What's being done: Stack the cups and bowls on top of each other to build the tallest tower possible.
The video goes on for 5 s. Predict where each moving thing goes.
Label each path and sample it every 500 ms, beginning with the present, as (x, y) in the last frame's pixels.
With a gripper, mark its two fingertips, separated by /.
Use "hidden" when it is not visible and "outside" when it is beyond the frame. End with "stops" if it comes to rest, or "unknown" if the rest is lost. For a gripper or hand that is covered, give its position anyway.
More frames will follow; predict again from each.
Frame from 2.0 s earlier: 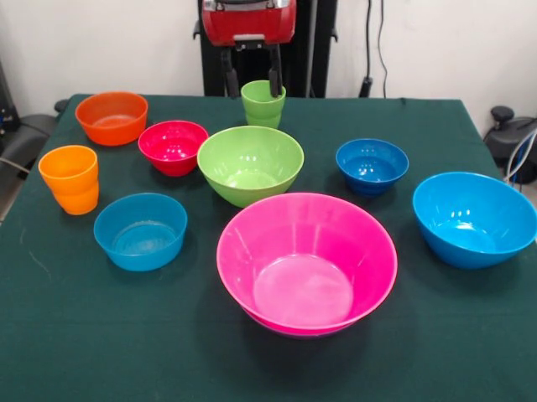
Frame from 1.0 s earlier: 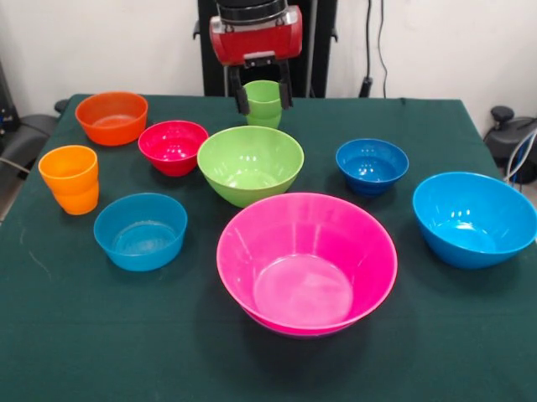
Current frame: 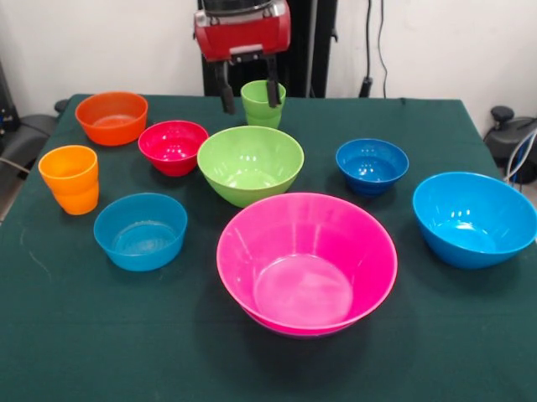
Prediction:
gripper: (272, 105)/(239, 110) (235, 70)/(200, 73) (182, 35)/(146, 35) (167, 61)/(130, 63) (185, 103)/(150, 107) (212, 132)/(179, 139) (220, 156)/(187, 164) (201, 188)/(165, 197) (170, 208)/(132, 218) (157, 211)/(119, 220) (144, 215)/(107, 223)

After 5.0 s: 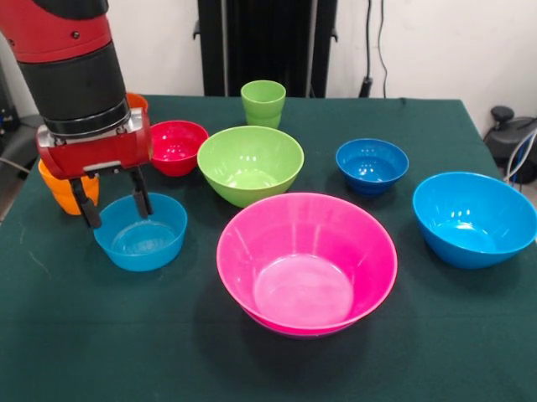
translucent light blue bowl: (140, 232) (140, 232) (140, 232) (140, 232) (140, 232) (140, 232) (140, 232) (141, 232) (143, 230) (145, 229) (150, 225)
gripper: (144, 215)/(107, 223) (149, 220)/(114, 227) (160, 230)/(127, 237) (145, 237)/(111, 244) (112, 251)/(76, 256) (100, 252)/(63, 258) (109, 250)/(74, 256) (129, 243)/(96, 251) (138, 239)/(107, 247) (134, 243)/(117, 247) (118, 243)/(118, 243)

